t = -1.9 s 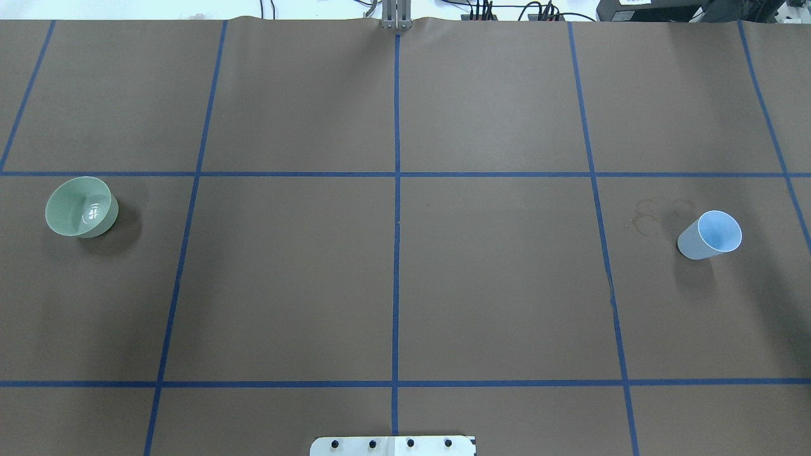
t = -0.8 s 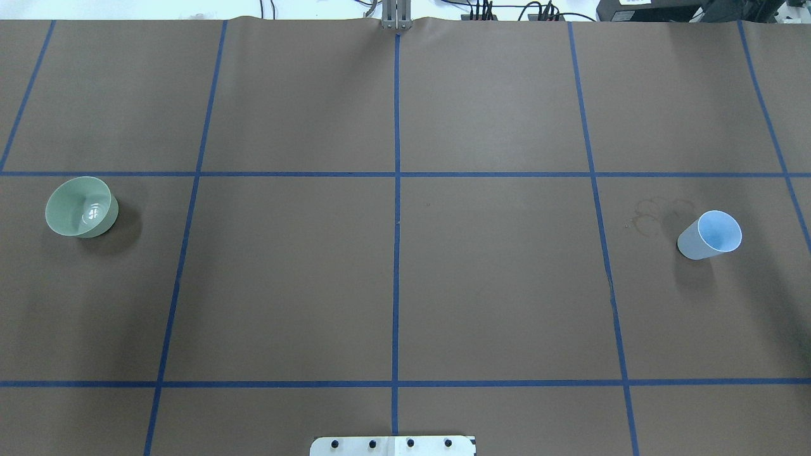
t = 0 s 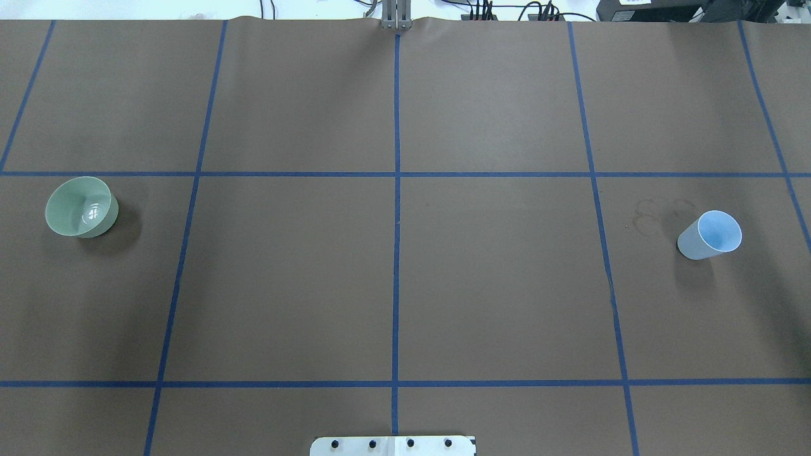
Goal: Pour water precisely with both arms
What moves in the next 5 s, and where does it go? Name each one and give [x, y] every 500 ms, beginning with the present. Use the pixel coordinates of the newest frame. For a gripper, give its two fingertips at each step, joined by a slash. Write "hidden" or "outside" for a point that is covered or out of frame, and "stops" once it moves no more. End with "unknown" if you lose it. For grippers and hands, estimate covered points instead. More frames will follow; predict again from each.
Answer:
pale green bowl: [82, 208] [82, 208] [82, 208] [82, 208] [82, 208] [84, 207] [114, 187] [167, 182] [253, 199] [339, 217] [394, 228]
robot's left gripper: outside outside outside [7, 197]/[50, 198] [27, 205]/[65, 206] [35, 206]/[68, 207] [66, 202]/[67, 202] [157, 175]/[158, 174] [313, 215]/[314, 215] [359, 236]/[360, 236] [365, 238]/[366, 237]

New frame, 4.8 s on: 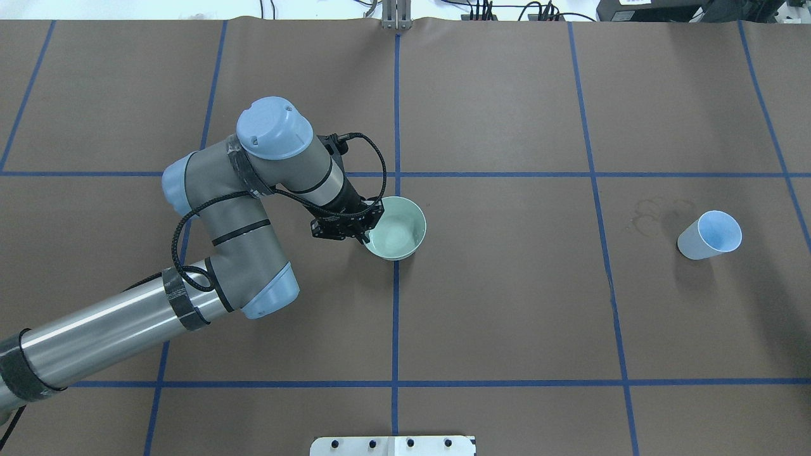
robot's left gripper: [364, 238]/[365, 238] [365, 238]/[366, 238] [366, 240]/[367, 239] [358, 242]/[383, 233] [361, 234]/[393, 222] [357, 228]/[390, 216] [352, 224]/[385, 213] stops
robot's right gripper: outside outside outside outside outside [777, 237]/[805, 212] [763, 255]/[790, 226] [733, 266]/[762, 239] [712, 275]/[742, 251] [697, 270]/[727, 247] [696, 258]/[728, 236]

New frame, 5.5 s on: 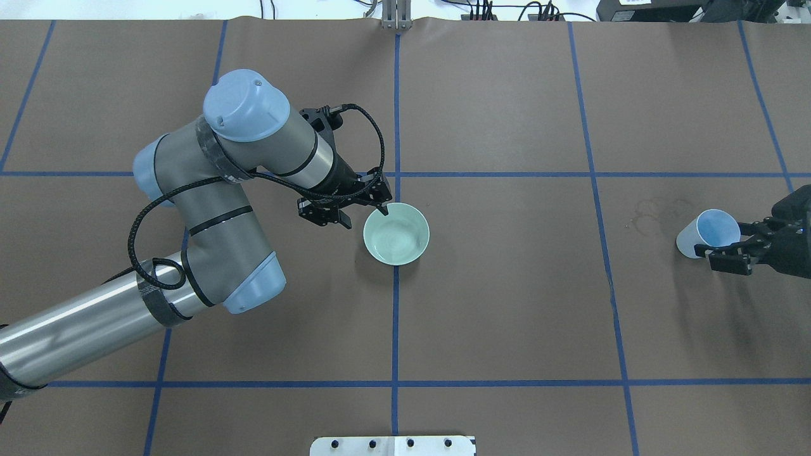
light blue cup: [708, 234] [708, 234] [708, 234] [709, 233] [709, 232] [710, 231] [708, 230] [690, 219] [646, 193] [582, 187] [520, 212]
robot's left gripper: [350, 222]/[383, 210] [348, 222]/[381, 210] [348, 222]/[381, 209] [348, 221]/[382, 209] [349, 220]/[382, 208] [346, 221]/[380, 209] [344, 222]/[377, 209] [344, 221]/[378, 209] [319, 203]/[352, 189] [246, 189]/[278, 176] [212, 181]/[244, 169]
robot's right gripper: [689, 251]/[720, 230] [684, 250]/[715, 229] [682, 250]/[711, 230] [683, 251]/[711, 231] [681, 249]/[709, 229] [681, 244]/[708, 224] [679, 243]/[704, 223] [662, 232]/[683, 215] [605, 201]/[631, 185] [520, 215]/[549, 198] [452, 254]/[483, 234]

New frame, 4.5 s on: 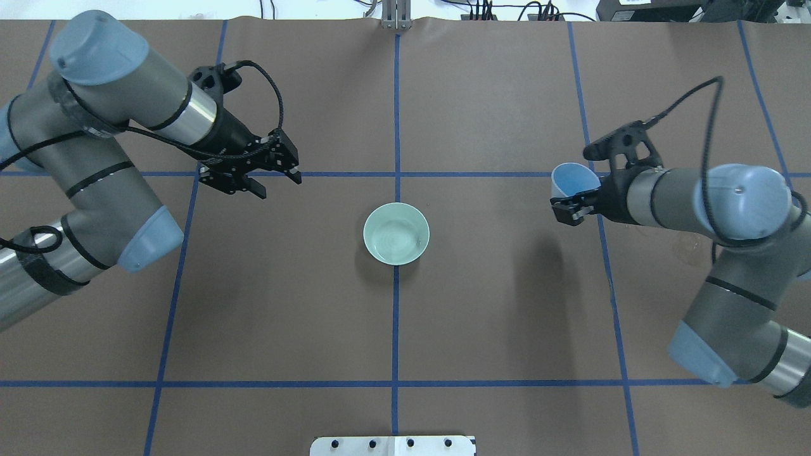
light blue cup: [575, 187] [515, 214] [459, 239] hidden [428, 208] [428, 204] [429, 195] [429, 180] [429, 183] [458, 190] [524, 194]
robot's left gripper: [241, 188]/[273, 175] [209, 181]/[241, 169] [193, 182]/[225, 171] [185, 184]/[217, 172] [144, 181]/[174, 171] [116, 177]/[148, 167] stops
robot's right gripper: [511, 219]/[540, 201] [449, 256]/[479, 235] [418, 249]/[444, 223] [405, 245]/[426, 214] [413, 231]/[425, 195] [417, 229]/[421, 192] [423, 219]/[418, 182] [430, 205]/[414, 171] [429, 206]/[411, 173] [438, 222]/[439, 184] [502, 214]/[526, 182]

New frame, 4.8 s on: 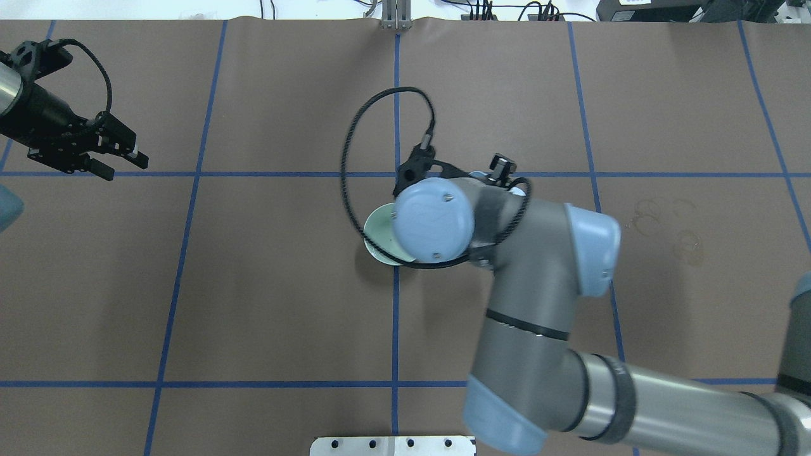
light blue cup: [494, 196] [578, 191] [648, 192] [691, 205] [730, 216] [737, 221] [724, 225] [721, 230] [723, 232] stops
robot's right gripper: [477, 220]/[495, 186] [558, 205]/[586, 176] [631, 206]/[664, 187] [671, 218]/[700, 206] [700, 227]/[729, 217] [705, 228]/[733, 219] [691, 234]/[718, 224] [691, 239]/[718, 229] [692, 241]/[719, 231] [693, 242]/[720, 232] [691, 245]/[728, 231]

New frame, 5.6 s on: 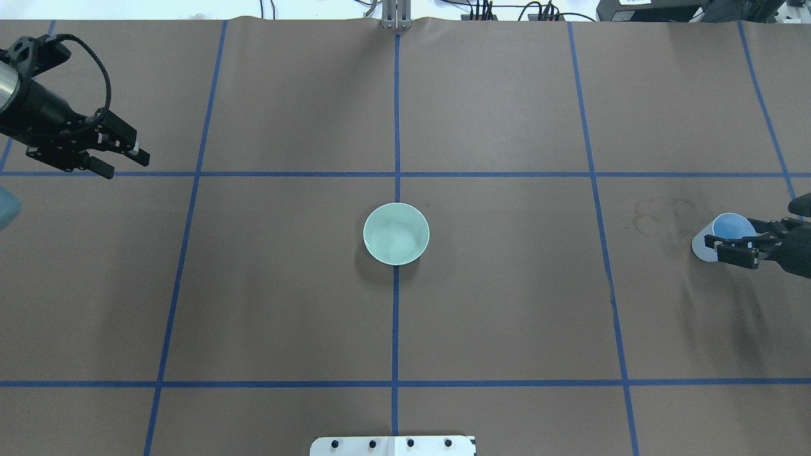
pale green bowl: [397, 234] [397, 234] [397, 234] [397, 234] [397, 234] [397, 234] [377, 234] [285, 231] [192, 228] [131, 233] [79, 242]
robot's left gripper: [114, 173]/[147, 161] [129, 172]/[163, 158] [205, 191]/[241, 178] [284, 207]/[322, 199] [338, 219]/[376, 214] [350, 234]/[383, 231] [365, 235]/[373, 234] [337, 213]/[338, 213] [177, 223]/[178, 223] [69, 232]/[70, 232] [44, 241]/[45, 241]
robot's right gripper: [707, 236]/[743, 221] [737, 215]/[773, 203] [766, 191]/[805, 177] outside outside outside outside outside stops

